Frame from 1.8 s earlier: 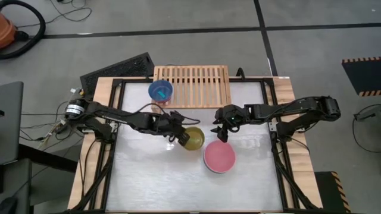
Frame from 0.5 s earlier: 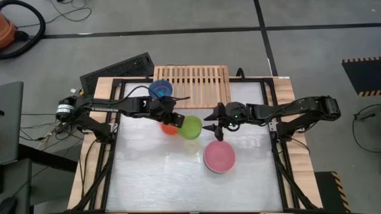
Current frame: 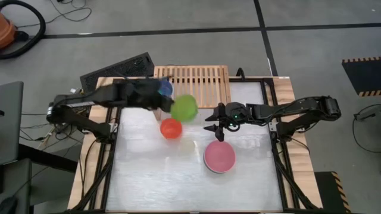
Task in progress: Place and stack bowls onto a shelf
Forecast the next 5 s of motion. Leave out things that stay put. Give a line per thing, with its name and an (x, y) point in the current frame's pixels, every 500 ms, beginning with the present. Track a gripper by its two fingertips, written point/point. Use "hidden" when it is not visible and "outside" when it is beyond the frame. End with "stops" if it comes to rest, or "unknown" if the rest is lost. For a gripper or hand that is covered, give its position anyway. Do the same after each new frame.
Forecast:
green bowl: (184, 108) (160, 86) (160, 88) stops
robot's left gripper: (174, 101)/(174, 101) (149, 82)/(149, 82) (149, 83)/(149, 83) (151, 85)/(151, 85) (148, 83)/(153, 84) (155, 93)/(158, 99) (166, 128)/(168, 135) (165, 133)/(166, 139) (166, 134)/(166, 141) (165, 138)/(166, 144) (173, 138)/(173, 138)

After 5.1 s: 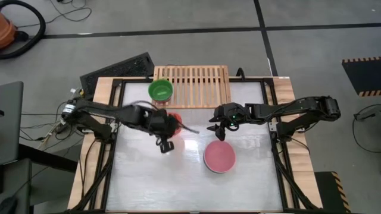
orange bowl: (171, 124) (160, 74) (160, 77) (161, 85) (161, 88) stops
robot's left gripper: (174, 134)/(174, 134) (166, 86)/(166, 86) (163, 91)/(163, 91) (162, 93)/(162, 93) (163, 96)/(163, 96) (158, 94)/(159, 100) (176, 97)/(176, 105) (204, 141)/(200, 149) (213, 159)/(207, 165) (216, 164)/(210, 169) (212, 163)/(208, 167)
robot's right gripper: (207, 128)/(209, 122) (207, 126)/(209, 120) (207, 126)/(209, 120) (207, 126)/(210, 120) (207, 126)/(210, 120) (207, 126)/(210, 120) (216, 125)/(219, 118) (246, 128)/(250, 121) (256, 125)/(260, 119) stops

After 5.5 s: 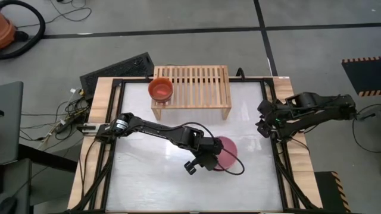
pink bowl: (221, 153) (224, 148) (223, 146) (223, 128) (220, 102) (218, 88) (219, 90) (221, 90) stops
robot's left gripper: (210, 165)/(210, 165) (210, 164)/(210, 164) (211, 162)/(211, 162) (217, 148)/(217, 148) (221, 110)/(221, 110) (218, 103)/(218, 103) (216, 105)/(216, 105) (216, 99)/(214, 105) (214, 93)/(213, 101) (217, 127)/(213, 135) (222, 152)/(217, 158)

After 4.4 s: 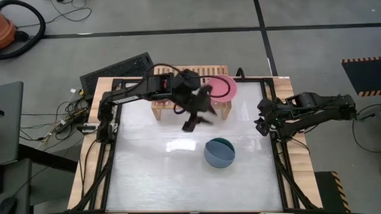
light blue bowl: (220, 155) (220, 155) (220, 155) (220, 155) (224, 147) (227, 103) (226, 95) (226, 88) (225, 82) stops
robot's left gripper: (216, 116)/(213, 124) (222, 147)/(217, 154) (220, 157)/(216, 163) (217, 159)/(213, 165) (217, 159)/(217, 159) (222, 121)/(222, 121) (224, 91)/(224, 91) (224, 95)/(224, 95) (222, 99)/(222, 99) (222, 93)/(221, 98) (220, 82)/(220, 89)

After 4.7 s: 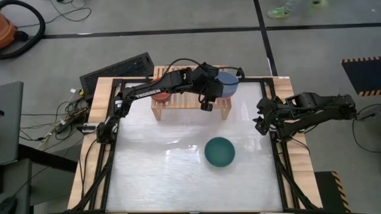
robot's left gripper: (222, 89)/(221, 95) (222, 82)/(222, 88) (226, 88)/(226, 92) (229, 88)/(229, 91) (229, 90)/(228, 93) (214, 143)/(210, 149) (217, 159)/(211, 166) (217, 163)/(212, 168) (218, 162)/(214, 167) (216, 164)/(216, 165) (216, 162)/(216, 162)

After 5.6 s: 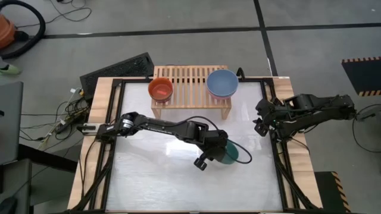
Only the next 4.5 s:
dark teal bowl: (224, 150) (221, 156) (218, 161) (218, 159) (218, 159) (218, 159) (217, 158) (217, 157) (217, 149) (216, 129)
robot's left gripper: (218, 158)/(218, 158) (216, 158)/(214, 162) (222, 164)/(219, 170) (227, 167)/(226, 175) (227, 164)/(228, 172) (223, 170)/(224, 177) (220, 172)/(221, 177) (222, 173)/(222, 173) (223, 164)/(223, 164) (222, 152)/(222, 152)

